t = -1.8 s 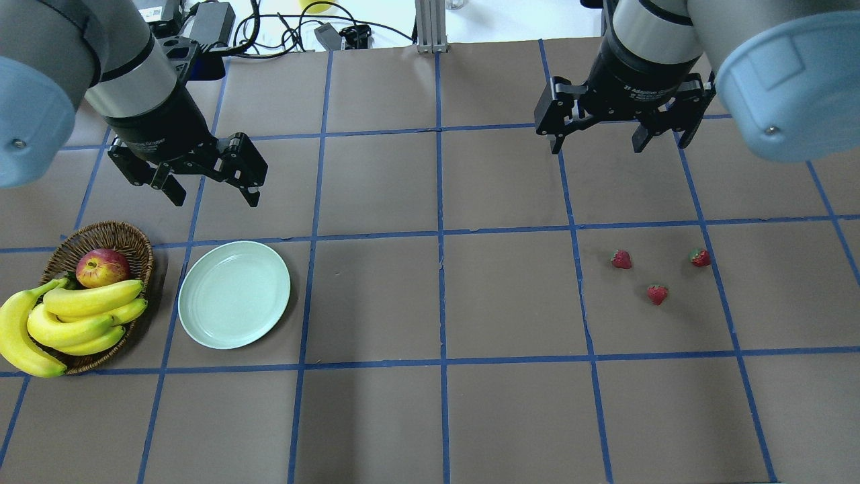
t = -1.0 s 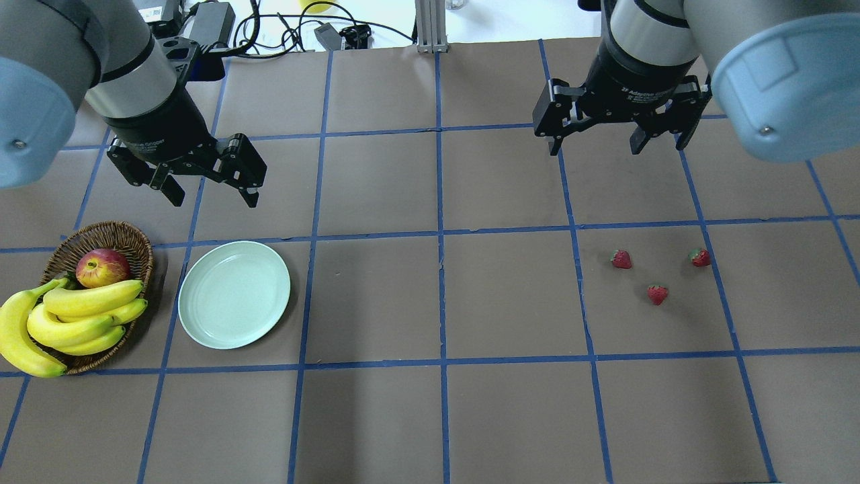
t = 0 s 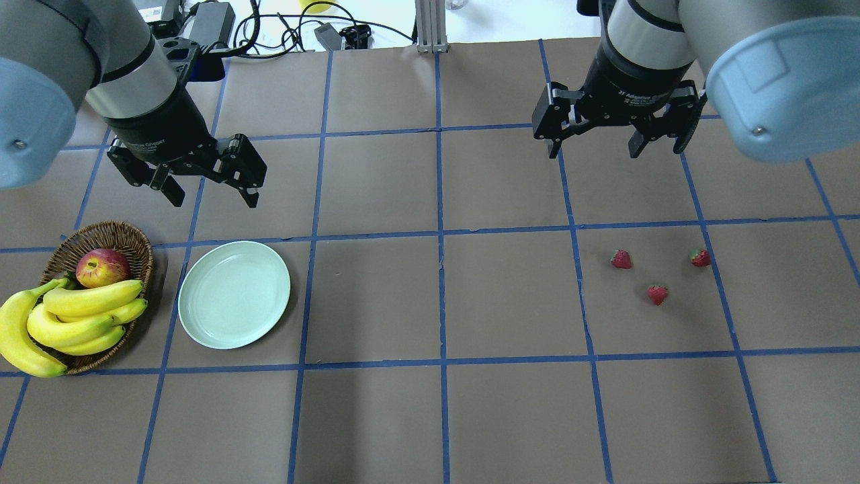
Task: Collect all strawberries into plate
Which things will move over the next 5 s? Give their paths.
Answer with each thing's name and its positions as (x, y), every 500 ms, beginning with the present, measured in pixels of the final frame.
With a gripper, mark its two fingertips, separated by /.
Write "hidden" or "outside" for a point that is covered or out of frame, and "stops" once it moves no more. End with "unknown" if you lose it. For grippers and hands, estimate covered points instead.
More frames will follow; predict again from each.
red strawberry: (621, 258) (621, 258) (621, 258) (621, 258) (621, 258) (622, 260) (618, 256) (551, 252) (497, 253) (451, 256) (417, 260)
robot's right gripper: (554, 151)/(629, 151) (555, 154)/(629, 154) (551, 190)/(615, 189) (581, 242)/(634, 240) (598, 255)/(647, 254) (596, 263)/(636, 262) (605, 260)/(623, 260) (539, 250)/(556, 253) (455, 256)/(472, 262) (410, 257)/(426, 263) (398, 250)/(436, 264)

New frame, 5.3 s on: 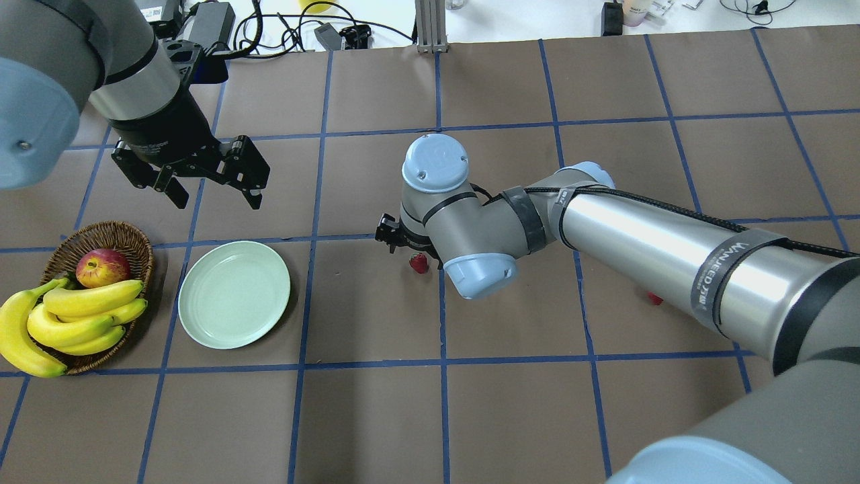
red strawberry: (657, 293) (657, 293) (657, 293) (657, 293) (657, 293) (648, 284) (571, 272) (485, 265) (408, 261) (394, 259) (388, 258)
robot's right gripper: (414, 236)/(460, 251) (513, 221)/(560, 232) (599, 240)/(648, 245) (631, 285)/(676, 286) (639, 294)/(673, 295) (644, 285)/(661, 287) (567, 265)/(584, 269) (468, 265)/(484, 271) (400, 258)/(415, 265) (380, 258)/(395, 265) (374, 261)/(402, 274)

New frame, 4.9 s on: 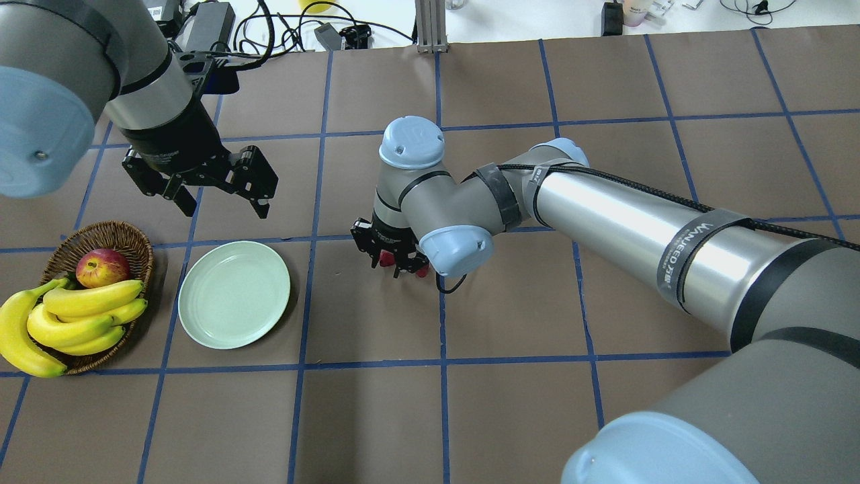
red strawberry: hidden hidden hidden (699, 257) (699, 257) (699, 257) (701, 257) (698, 254) (638, 248) (534, 263) (446, 272)
robot's right gripper: (377, 263)/(399, 273) (370, 250)/(409, 268) (434, 232)/(484, 244) (576, 237)/(629, 238) (658, 231)/(711, 230) (682, 237)/(728, 235) (681, 262)/(724, 260) (688, 260)/(708, 260) (630, 251)/(651, 251) (515, 270)/(534, 275) (417, 275)/(435, 285)

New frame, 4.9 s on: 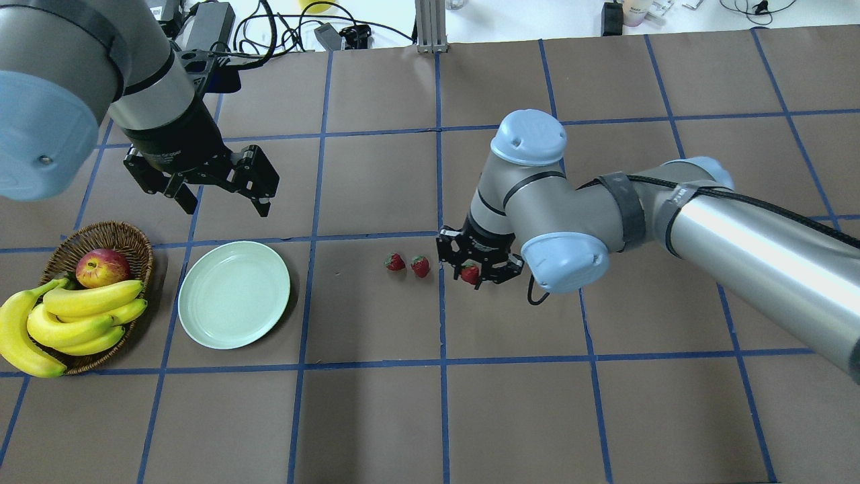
red strawberry: (470, 274) (385, 266) (359, 260) (363, 265) (366, 269) stops
robot's left gripper: (198, 210)/(264, 211) (198, 210)/(265, 211) (199, 211)/(265, 212) (199, 210)/(265, 211) (199, 210)/(265, 211) (201, 212)/(267, 212) (201, 214)/(267, 214) (223, 224)/(287, 217) (264, 241)/(321, 225) (271, 254)/(327, 240) (299, 266)/(350, 248)
robot's right gripper: (439, 275)/(458, 284) (374, 264)/(391, 274) (351, 260)/(368, 270) (357, 265)/(374, 275) (345, 253)/(384, 274) (393, 219)/(442, 236) (500, 174)/(557, 185) (560, 141)/(631, 146) (572, 126)/(648, 125) (575, 124)/(651, 117) (590, 109)/(670, 101)

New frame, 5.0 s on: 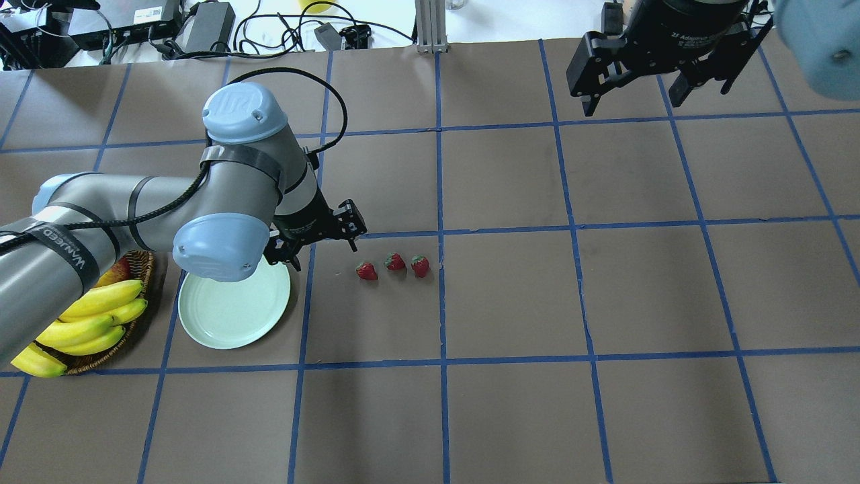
red strawberry: (367, 270) (367, 270) (367, 270) (367, 270) (367, 270) (359, 266) (343, 260) (328, 256) (268, 265) (230, 277) (243, 307)
robot's left gripper: (300, 266)/(351, 248) (320, 274)/(366, 253) (338, 280)/(377, 257) (343, 284)/(378, 262) (350, 287)/(382, 267) (361, 283)/(374, 275) (349, 272)/(363, 264) (301, 266)/(317, 260) (246, 267)/(263, 263) (222, 284)/(238, 281) (209, 283)/(251, 275)
robot's right gripper: (590, 109)/(670, 101) (585, 109)/(664, 101) (574, 110)/(650, 102) stops

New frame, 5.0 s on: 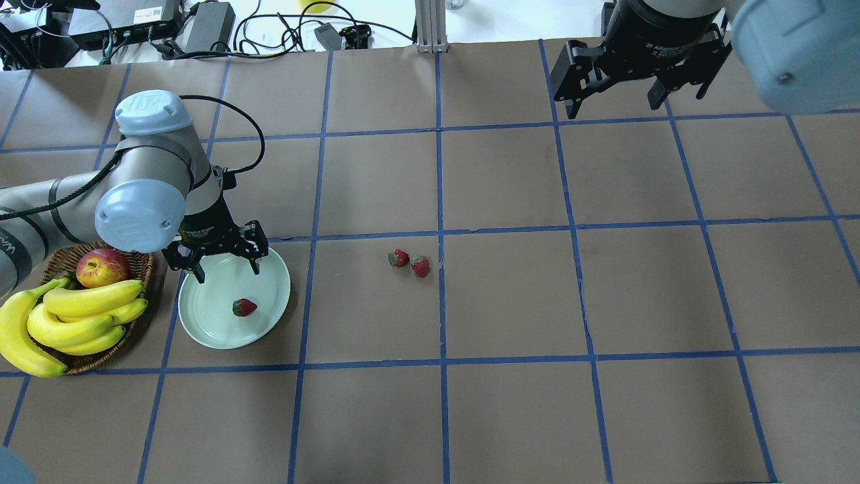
red strawberry: (398, 258) (398, 258) (398, 258) (398, 258) (398, 258) (398, 258) (398, 258) (397, 259) (381, 253) (351, 248) (241, 240)
red strawberry: (243, 308) (251, 316) (261, 319) stops
robot's left gripper: (209, 283)/(252, 275) (229, 272)/(283, 265) (273, 276)/(321, 253) (331, 277)/(367, 241) (364, 275)/(391, 236) (373, 273)/(397, 234) (383, 276)/(404, 241) (391, 274)/(405, 250) (388, 263)/(397, 250) (318, 251)/(332, 240) (233, 249)/(251, 242)

